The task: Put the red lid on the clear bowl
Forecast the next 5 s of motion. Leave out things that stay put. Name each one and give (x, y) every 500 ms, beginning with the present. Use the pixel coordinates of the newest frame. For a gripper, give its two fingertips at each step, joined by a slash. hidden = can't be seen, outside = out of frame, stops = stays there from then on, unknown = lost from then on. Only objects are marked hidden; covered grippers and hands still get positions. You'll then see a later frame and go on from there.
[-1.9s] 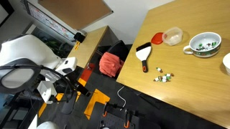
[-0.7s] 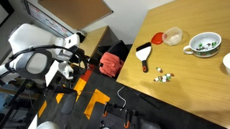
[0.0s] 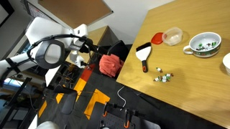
gripper: (110, 53)/(102, 51) (115, 42)/(106, 41) (129, 34)/(121, 33) (141, 31)/(132, 30) (142, 30)/(133, 30) (144, 31)/(135, 31) (147, 32)/(138, 31) (150, 33)/(142, 32) (152, 35)/(144, 34) (153, 36)/(144, 35) (152, 37)/(144, 36)

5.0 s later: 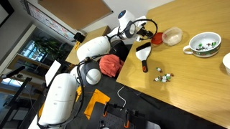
red lid: (158, 38) (158, 38) (158, 38) (158, 38) (158, 38) (158, 38) (158, 37) (158, 32) (160, 31) (162, 29) (166, 29)
gripper: (152, 37)/(144, 36) (153, 38)/(146, 37) (154, 39)/(146, 37) (152, 39)/(149, 38) (151, 38)/(151, 38) (152, 38)/(152, 38) (152, 37)/(152, 37) (151, 32)/(151, 32) (151, 29)/(150, 29) (155, 28)/(155, 27) (160, 26)/(159, 26)

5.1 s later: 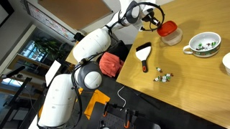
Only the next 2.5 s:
red lid: (167, 29) (168, 31) (169, 33) (169, 34) stops
gripper: (160, 27)/(160, 26) (161, 29)/(160, 29) (162, 31)/(161, 30) (164, 31)/(163, 30) (164, 32)/(163, 32) (162, 35)/(158, 32)

